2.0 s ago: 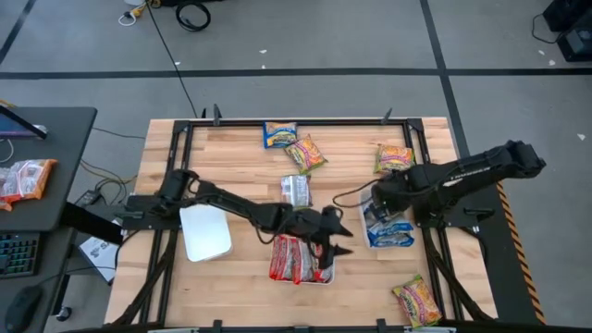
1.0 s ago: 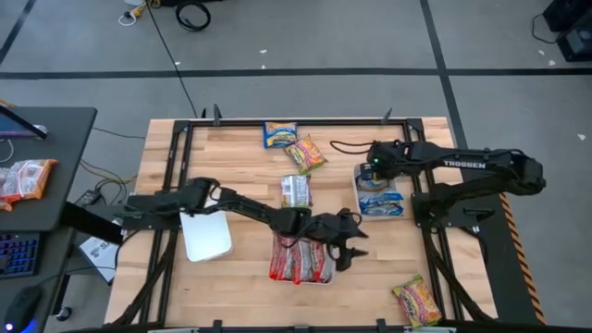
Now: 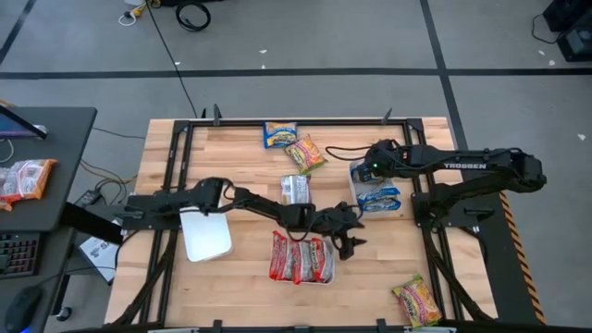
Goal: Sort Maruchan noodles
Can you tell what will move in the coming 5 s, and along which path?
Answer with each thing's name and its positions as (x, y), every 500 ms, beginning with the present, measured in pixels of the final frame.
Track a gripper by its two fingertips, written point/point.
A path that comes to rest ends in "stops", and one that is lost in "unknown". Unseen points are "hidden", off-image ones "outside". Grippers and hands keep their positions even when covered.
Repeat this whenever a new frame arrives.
blue noodle packet: (280, 135) (280, 135) (280, 135) (281, 135) (283, 135) (285, 137) (288, 139) (293, 146) (301, 161) (300, 166) (300, 169)
green and white noodle packet: (296, 191) (296, 191) (296, 191) (296, 191) (296, 191) (296, 197) (295, 206) (295, 212) stops
green and pink noodle packet: (305, 154) (305, 154) (305, 154) (305, 154) (305, 154) (308, 156) (311, 159) (317, 162) (326, 164) (333, 166) (333, 166)
robot's left gripper: (364, 227)/(367, 241) (362, 227)/(364, 241) (338, 184)/(344, 197) (282, 134)/(294, 139) (253, 139)/(265, 143) (296, 169)/(303, 178) (290, 148)/(297, 158) (271, 125)/(282, 130) (289, 166)/(295, 174) (274, 170)/(280, 179) (235, 135)/(244, 146)
robot's right gripper: (373, 165)/(374, 165) (370, 167)/(376, 165) (375, 146)/(383, 142) (373, 156)/(378, 151) (362, 160)/(366, 155) (345, 166)/(350, 159) (328, 169)/(334, 162) (316, 173)/(321, 167) (320, 177)/(326, 171) (308, 174)/(315, 169) (306, 158)/(313, 154)

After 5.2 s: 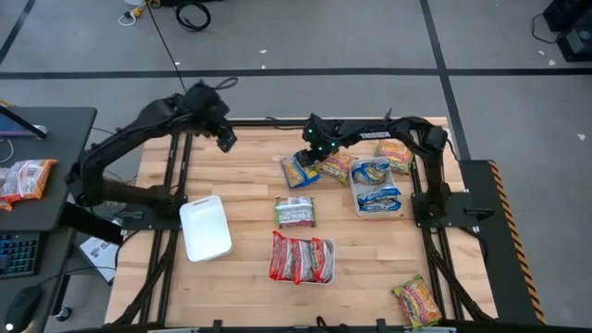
blue noodle packet: (300, 170) (299, 169) (309, 142) (342, 157) (375, 172) (378, 176) (374, 177) stops
robot's left gripper: (225, 124)/(235, 135) (224, 122)/(234, 131) (245, 124)/(254, 135) (261, 134)/(270, 143) (276, 151)/(286, 161) (276, 150)/(287, 159) (276, 150)/(286, 159) (277, 151)/(287, 160) (277, 151)/(287, 161) (280, 162)/(289, 173) (271, 146)/(281, 157)
robot's right gripper: (302, 164)/(309, 162) (303, 167)/(304, 166) (308, 148)/(308, 147) (368, 151)/(368, 150) (388, 168)/(388, 167) (384, 155)/(384, 155) (379, 179)/(379, 178) (384, 182)/(384, 182) (388, 177)/(388, 176) (370, 185)/(370, 184) (371, 173)/(370, 166)

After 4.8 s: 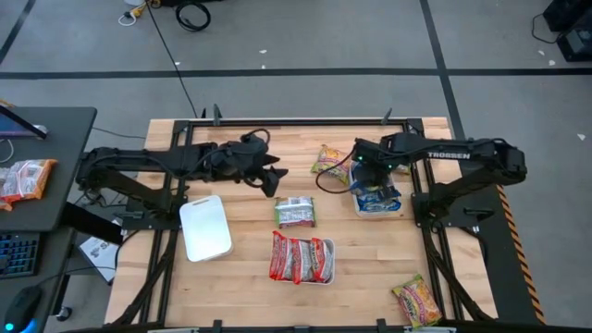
white tray for blue noodle packets: (375, 187) (375, 187) (375, 187) (375, 187) (377, 187) (382, 186) (386, 186) (395, 184) (394, 183) (394, 183) (387, 183)
blue noodle packet: (372, 179) (373, 179) (374, 179) (374, 179) (376, 179) (380, 179) (384, 179) (393, 177) (393, 176) (393, 176) (387, 175)
blue noodle packet: (369, 169) (369, 169) hidden hidden hidden hidden hidden (389, 167) stops
blue noodle packet: (377, 194) (377, 194) (377, 194) (378, 195) (381, 195) (385, 195) (389, 194) (399, 192) (399, 192) (399, 192) (387, 192)
blue noodle packet: (380, 204) (380, 204) (380, 204) (381, 204) (383, 204) (386, 204) (390, 204) (401, 203) (401, 203) (401, 203) (386, 202)
robot's left gripper: (280, 159)/(289, 170) (259, 137)/(268, 148) (241, 125)/(252, 137) (241, 135)/(251, 148) (242, 137)/(251, 150) (241, 136)/(251, 149) (242, 136)/(251, 149) (242, 137)/(252, 149) (242, 127)/(252, 139) stops
robot's right gripper: (369, 182)/(367, 179) (375, 176)/(373, 168) (339, 182)/(338, 165) (360, 193)/(357, 181) (372, 193)/(371, 186) (370, 190)/(369, 183) (381, 182)/(382, 170) (401, 182)/(402, 176) (393, 161)/(395, 154) (392, 165)/(395, 157) (379, 167)/(379, 166)

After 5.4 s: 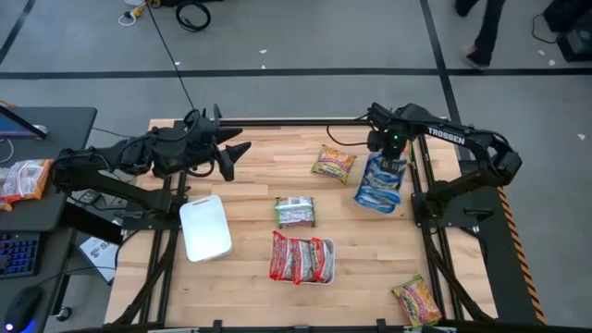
blue noodle packet: (375, 202) (382, 203) (386, 205) stops
green and white noodle packet: (295, 212) (295, 212) (295, 212) (295, 212) (295, 212) (295, 212) (295, 212) (295, 212) (294, 212) (296, 200) (300, 181)
robot's left gripper: (243, 129)/(252, 142) (243, 129)/(252, 142) (243, 129)/(252, 142) (243, 131)/(252, 143) (243, 132)/(252, 144) (239, 131)/(248, 143) (241, 128)/(251, 141) (235, 115)/(247, 128) (228, 120)/(240, 133) (232, 130)/(243, 143) (244, 125)/(252, 141)
robot's right gripper: (387, 157)/(387, 157) (385, 160)/(385, 157) (391, 174)/(391, 173) (383, 169)/(383, 169) (391, 160)/(391, 159) (375, 173)/(375, 173) (340, 160)/(340, 160) (314, 206)/(313, 203) (313, 224)/(303, 214) (306, 208)/(306, 207) (309, 161)/(309, 161)

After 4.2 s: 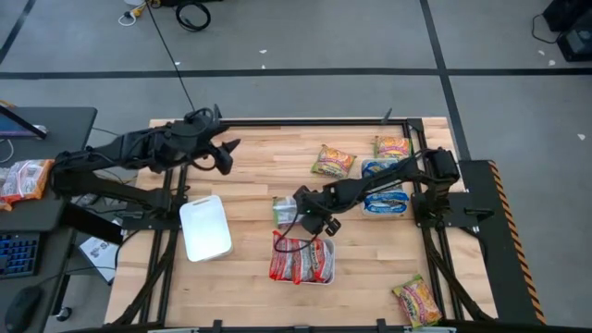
green and white noodle packet: (293, 212) (297, 192) (302, 173) (305, 161) (306, 162) (295, 167) (266, 181) (237, 195) (220, 217) (213, 223) (214, 226)
robot's left gripper: (230, 127)/(242, 139) (234, 127)/(245, 140) (256, 131)/(262, 147) (285, 147)/(285, 168) (303, 146)/(303, 167) (306, 152)/(304, 172) (304, 161)/(303, 172) (255, 185)/(257, 197) (220, 230)/(224, 240) (198, 225)/(205, 234) (207, 231)/(213, 239)
robot's right gripper: (311, 221)/(303, 213) (302, 189)/(302, 189) (309, 158)/(309, 158) (308, 158)/(308, 157) (310, 160)/(310, 159) (308, 165)/(308, 165) (314, 163)/(313, 160) (355, 149)/(354, 142) (370, 163)/(368, 156) (368, 161)/(368, 155) (362, 160)/(362, 154)

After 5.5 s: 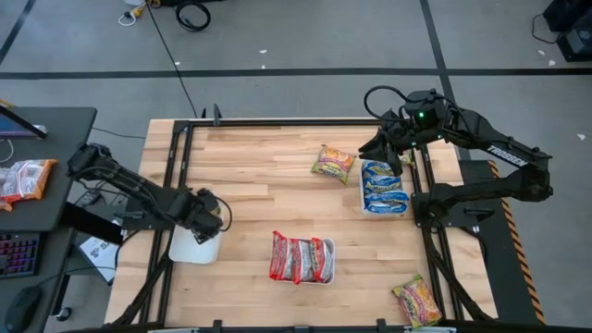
green and white noodle packet: (204, 217) hidden hidden hidden hidden (203, 190) (203, 190) hidden hidden hidden (203, 190)
green and pink noodle packet: (333, 164) (333, 164) (333, 164) (333, 164) (333, 164) (333, 164) (333, 163) (332, 158) (319, 145) (307, 132) (299, 125)
white plastic tray: (197, 232) (204, 217) (204, 210) (204, 206) stops
robot's left gripper: (196, 211)/(201, 220) (206, 197)/(210, 207) (203, 187)/(210, 198) (191, 181)/(200, 191) (190, 177)/(201, 186) (197, 166)/(214, 178) (207, 165)/(224, 175) (222, 167)/(237, 175) (244, 167)/(259, 177) (263, 160)/(276, 165) (287, 146)/(299, 152)
robot's right gripper: (358, 158)/(358, 152) (358, 158)/(358, 152) (359, 165)/(359, 159) (359, 169)/(358, 164) (341, 167)/(343, 162) (332, 186)/(333, 178) (331, 174)/(331, 164) (334, 171)/(335, 168) (313, 159)/(313, 159) (311, 142)/(311, 142) (302, 142)/(302, 141)

